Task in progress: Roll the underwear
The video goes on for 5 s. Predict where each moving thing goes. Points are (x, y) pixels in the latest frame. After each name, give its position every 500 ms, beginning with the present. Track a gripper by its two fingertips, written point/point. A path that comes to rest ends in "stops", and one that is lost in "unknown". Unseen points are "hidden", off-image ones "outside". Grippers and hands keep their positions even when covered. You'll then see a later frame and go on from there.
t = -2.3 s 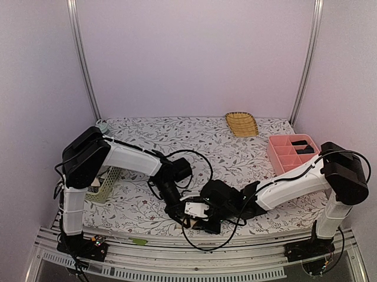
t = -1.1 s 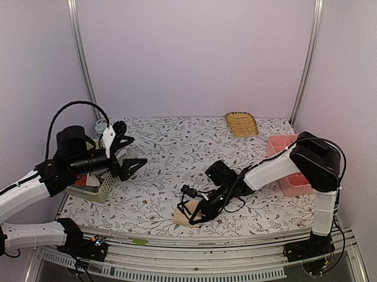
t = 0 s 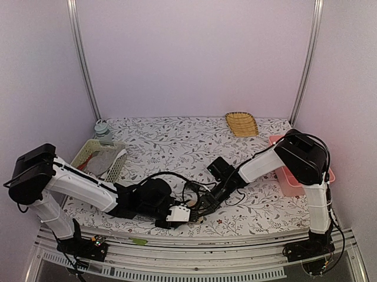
beige underwear: (190, 214) (188, 213) (187, 219) (187, 218) (187, 218) (187, 218) (184, 223) (177, 227) stops
robot's left gripper: (187, 211)/(185, 222) (182, 219)/(182, 221) (182, 225)/(182, 227) (184, 224)/(184, 225) (185, 223)/(185, 224) (184, 222)/(184, 223) (167, 187)/(170, 196) (135, 157)/(148, 178) (148, 187)/(153, 211) (164, 220)/(163, 236) (172, 225)/(172, 233)
robot's right gripper: (193, 217)/(194, 218) (189, 215)/(190, 216) (208, 182)/(212, 179) (207, 199)/(212, 190) (192, 220)/(194, 210) (190, 223)/(191, 222) (188, 228)/(189, 227) (180, 227)/(180, 227) stops

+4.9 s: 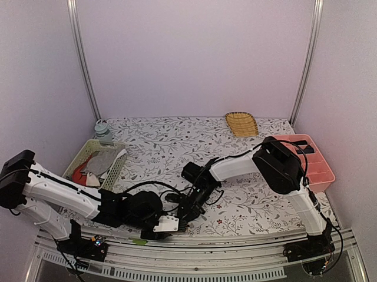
beige underwear: (174, 228) (178, 229) (178, 226) (178, 226) (178, 226) (178, 226) (178, 226) (178, 226) (177, 223) stops
robot's left gripper: (171, 223)/(170, 235) (176, 228)/(175, 232) (176, 226)/(175, 228) (176, 225)/(176, 227) (176, 225)/(176, 227) (176, 225)/(176, 227) (176, 225)/(176, 227) (176, 225)/(176, 227) (172, 214)/(172, 220) (157, 191)/(159, 204) (165, 211)/(164, 224)
robot's right gripper: (179, 226)/(179, 226) (190, 203)/(195, 204) (213, 193)/(219, 189) (197, 220)/(203, 212) (184, 231)/(188, 221) (183, 229)/(187, 220) (184, 230)/(187, 219) (183, 229)/(185, 218) (181, 222)/(181, 220) stops

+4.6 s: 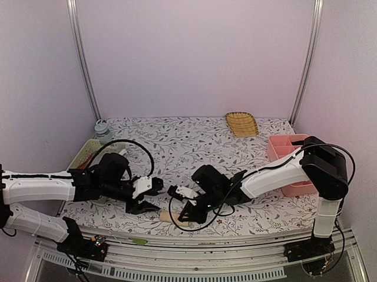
beige underwear: (176, 219) (175, 221) (179, 220) (183, 219) (186, 219) (187, 219) (187, 220) (186, 221) stops
robot's left gripper: (158, 195)/(159, 209) (167, 213)/(165, 225) (170, 216)/(169, 222) (179, 216)/(179, 219) (182, 217)/(182, 220) (183, 218)/(182, 220) (184, 219)/(183, 221) (184, 219)/(183, 221) (184, 220)/(184, 222) (185, 221)/(184, 222) (178, 211)/(178, 221)
robot's right gripper: (180, 220)/(181, 219) (178, 221)/(179, 220) (179, 221)/(179, 219) (196, 210)/(200, 202) (200, 222)/(204, 212) (204, 223)/(210, 210) (204, 223)/(211, 208) (189, 231)/(192, 214) (187, 225)/(190, 210) (187, 227)/(189, 216) (185, 228)/(186, 222)

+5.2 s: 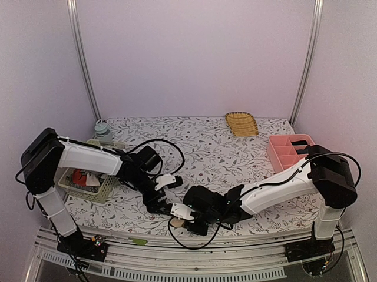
beige underwear: (183, 223) (196, 188) (264, 130) (305, 141) (307, 151) (306, 156) (306, 159) stops
robot's left gripper: (164, 196)/(168, 213) (131, 137)/(149, 152) (124, 117)/(146, 128) (128, 122)/(149, 133) (132, 126)/(153, 137) (136, 127)/(155, 139) (135, 128)/(155, 140) (134, 128)/(154, 140) (134, 128)/(154, 140) (136, 124)/(156, 134) (142, 125)/(163, 130)
robot's right gripper: (184, 228)/(185, 222) (197, 196)/(201, 192) (257, 128)/(261, 130) (312, 135)/(315, 139) (311, 150)/(313, 154) (308, 157)/(310, 161) (310, 158)/(312, 162) (307, 158)/(311, 165) (307, 152)/(312, 162) (302, 123)/(310, 141) (280, 108)/(292, 126)

